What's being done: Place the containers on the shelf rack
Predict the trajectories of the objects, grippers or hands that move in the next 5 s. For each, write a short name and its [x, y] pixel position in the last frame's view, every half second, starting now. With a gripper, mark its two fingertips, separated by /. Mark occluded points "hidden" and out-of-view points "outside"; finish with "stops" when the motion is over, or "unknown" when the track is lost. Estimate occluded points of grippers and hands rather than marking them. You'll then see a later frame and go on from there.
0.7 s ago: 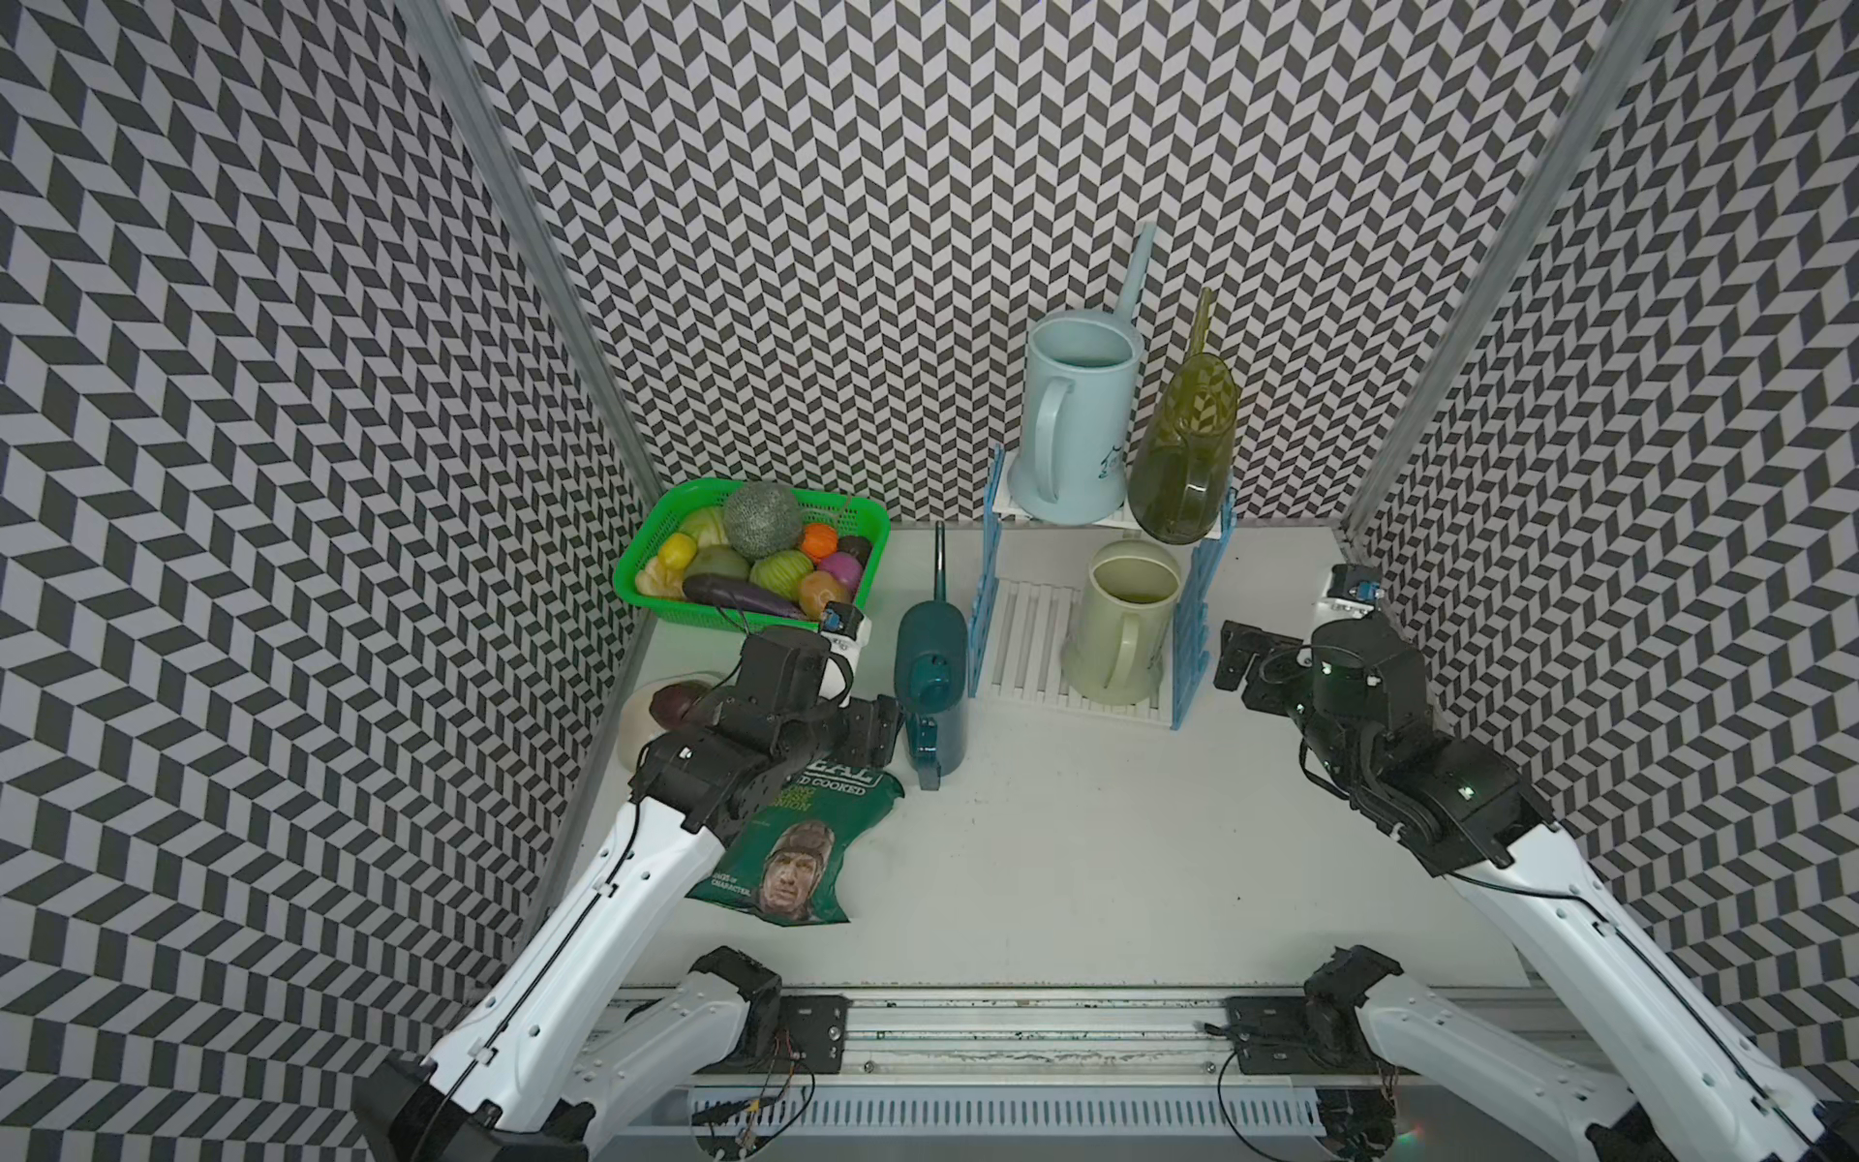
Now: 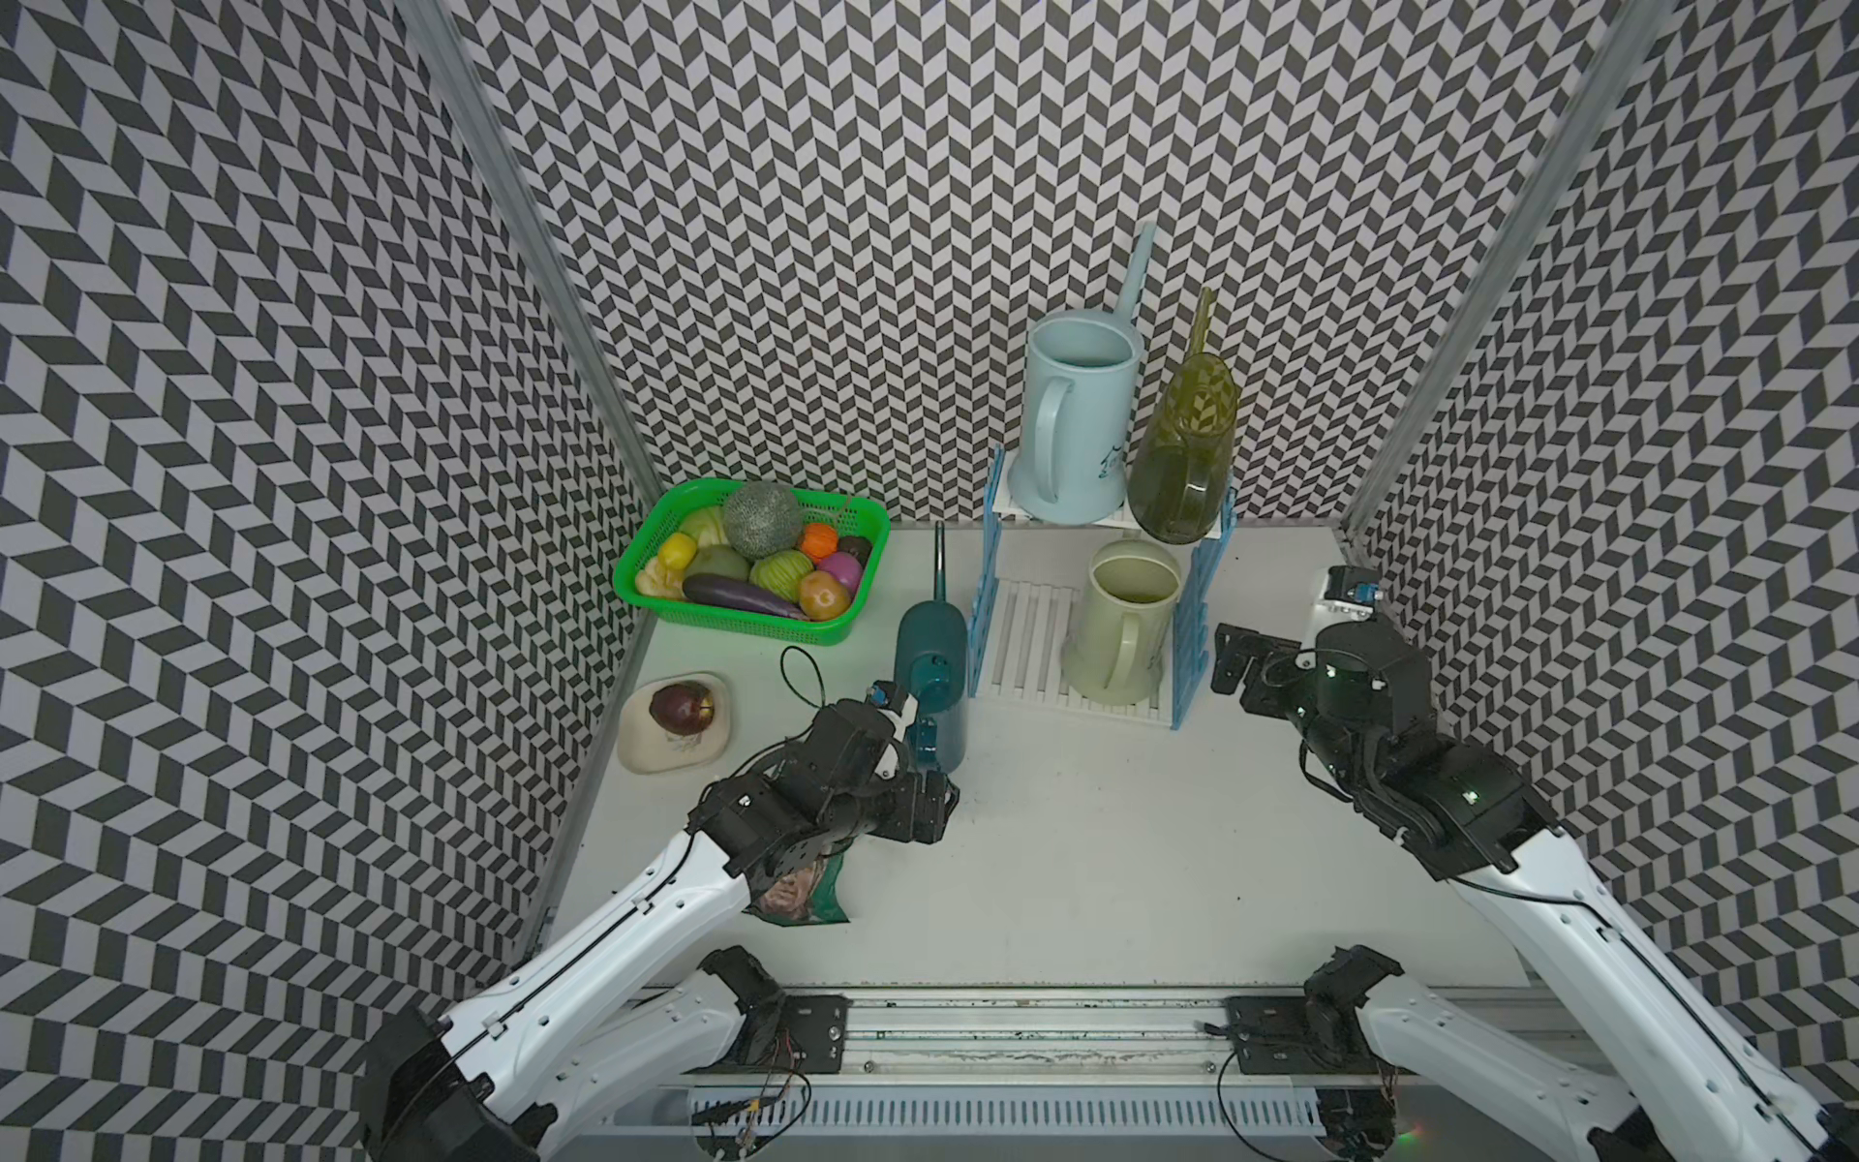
dark teal watering can: [929, 674] [928, 668] [927, 662] [928, 648] [924, 636] [909, 627] [909, 648] [900, 683] [910, 686] [936, 697] [965, 692]
robot's left gripper: [890, 782]/[956, 795] [905, 754]/[954, 760] [897, 723]/[937, 729] [903, 700]/[938, 707] [906, 700]/[922, 703] [889, 689]/[907, 692] [872, 697]/[890, 702] [857, 728]/[875, 736] [843, 716]/[861, 725] [876, 732]/[893, 742] [923, 715]/[939, 722]
robot's right gripper: [1220, 628]/[1308, 645] [1215, 630]/[1302, 647] [1222, 632]/[1308, 651] [1222, 633]/[1308, 651] [1222, 636]/[1309, 654] [1225, 638]/[1312, 656] [1205, 661]/[1289, 668] [1171, 701]/[1243, 668] [1156, 708]/[1224, 668] [1157, 702]/[1225, 661] [1145, 695]/[1210, 655]

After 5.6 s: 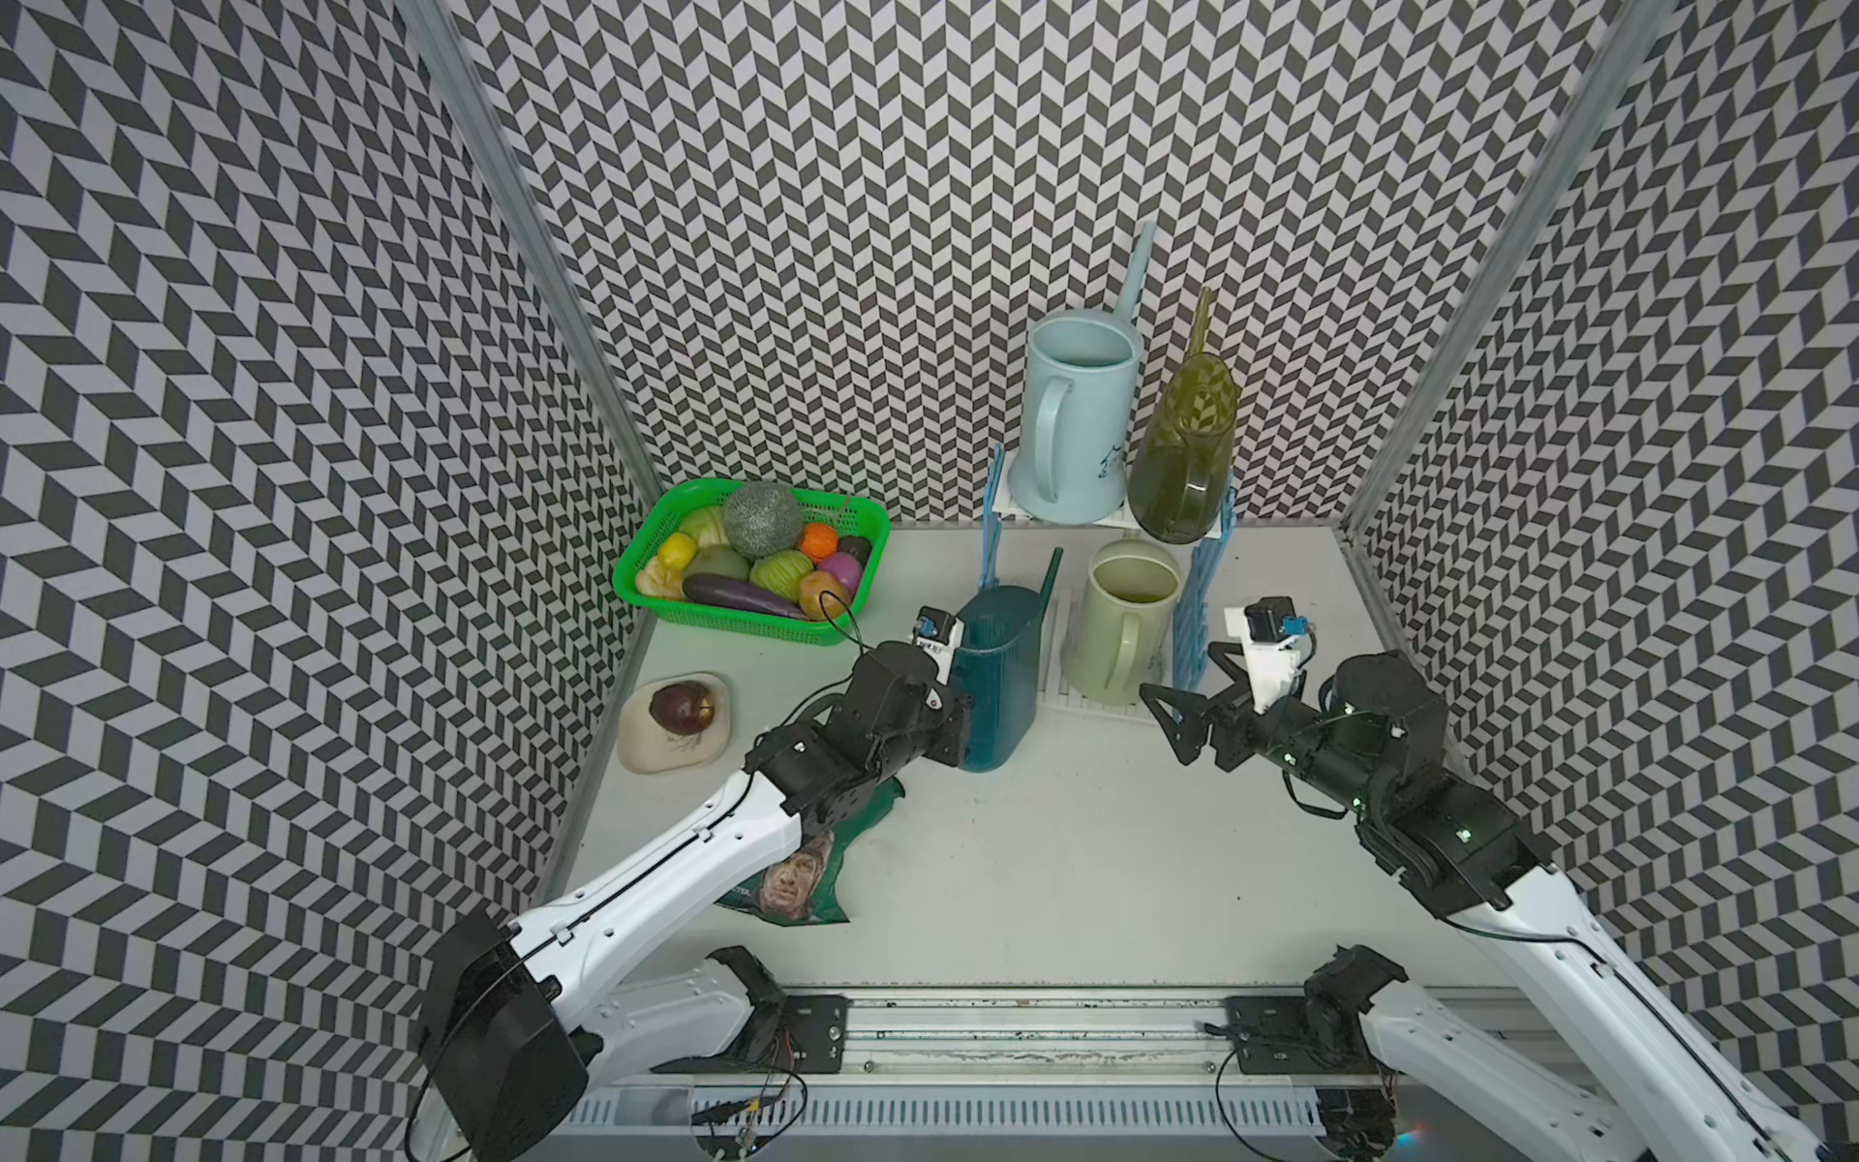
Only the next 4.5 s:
dark teal watering can: [996, 671] [1006, 650] [1011, 634] [1014, 613] stops
robot's left gripper: [953, 692]/[971, 697] [967, 683]/[984, 688] [981, 678]/[998, 683] [993, 660]/[1010, 664] [1003, 651]/[1019, 654] [1003, 649]/[1023, 653] [997, 647]/[1028, 653] [989, 637]/[1028, 644] [824, 637]/[904, 648] [745, 697]/[819, 698]
robot's right gripper: [1141, 689]/[1206, 651] [1140, 688]/[1206, 651] [1140, 690]/[1207, 654] [1144, 687]/[1213, 651] [1141, 693]/[1209, 658] [1140, 694]/[1208, 659] [1140, 695]/[1208, 660] [1159, 674]/[1233, 645] [1254, 646]/[1337, 653] [1241, 704]/[1320, 708]

